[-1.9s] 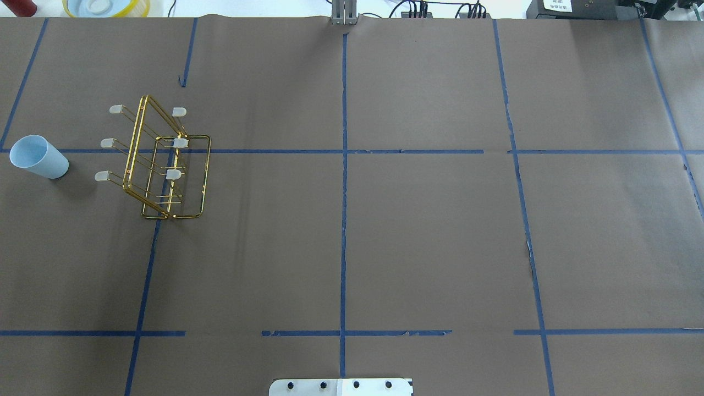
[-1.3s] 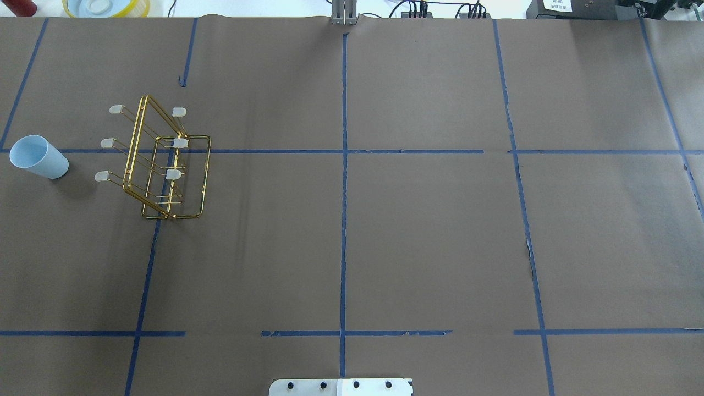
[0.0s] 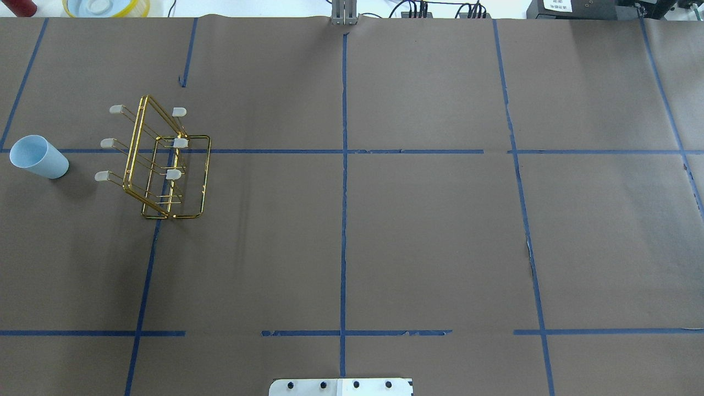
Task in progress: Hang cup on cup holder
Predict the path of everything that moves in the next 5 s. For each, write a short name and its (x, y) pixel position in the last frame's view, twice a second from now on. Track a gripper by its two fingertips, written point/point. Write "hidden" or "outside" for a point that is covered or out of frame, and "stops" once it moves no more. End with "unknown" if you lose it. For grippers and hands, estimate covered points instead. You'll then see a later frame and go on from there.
robot's left gripper: outside outside outside/(34, 154) (1, 187)/(41, 172) (4, 179)/(45, 164) (17, 176)/(59, 162) (23, 174)/(65, 161) (24, 170)/(66, 157) (22, 172)/(63, 159) (19, 170)/(60, 157) (17, 163)/(58, 149)

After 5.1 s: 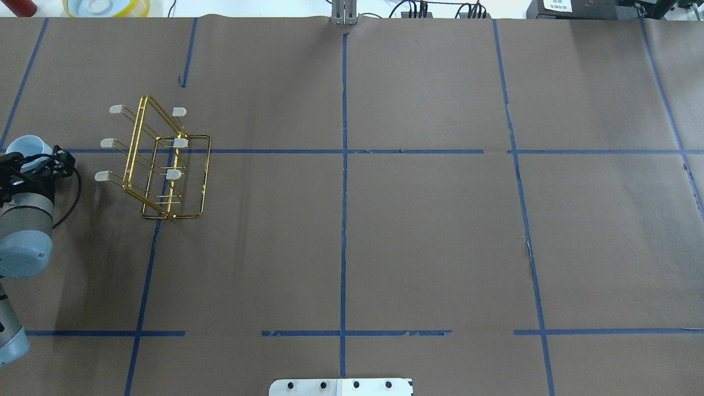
light blue cup: (35, 157) (33, 154) (14, 120) hidden hidden hidden hidden (2, 129) (6, 143) (21, 151) (46, 159)
robot's left gripper: (17, 163)/(58, 149) (21, 159)/(57, 146) (4, 126)/(33, 113) outside outside (1, 107)/outside (16, 119)/outside (11, 119)/outside (8, 129)/outside (40, 141)/outside (73, 149)/(34, 148)

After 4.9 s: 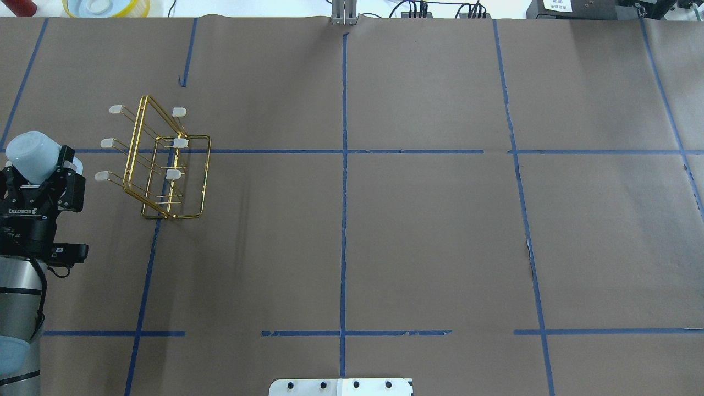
light blue cup: (42, 158) (66, 164) (74, 167) (78, 164) (82, 162) (84, 163) (103, 174) (116, 183) stops
robot's left gripper: (68, 148)/(30, 147) (96, 155)/(58, 153) (99, 158)/(62, 155) (98, 153)/(60, 152) (106, 153)/(69, 151) (108, 152)/(71, 151) (118, 155)/(68, 152) (124, 144)/(71, 139) (121, 122)/(62, 100) (101, 111)/(47, 71) (50, 121)/(21, 76)

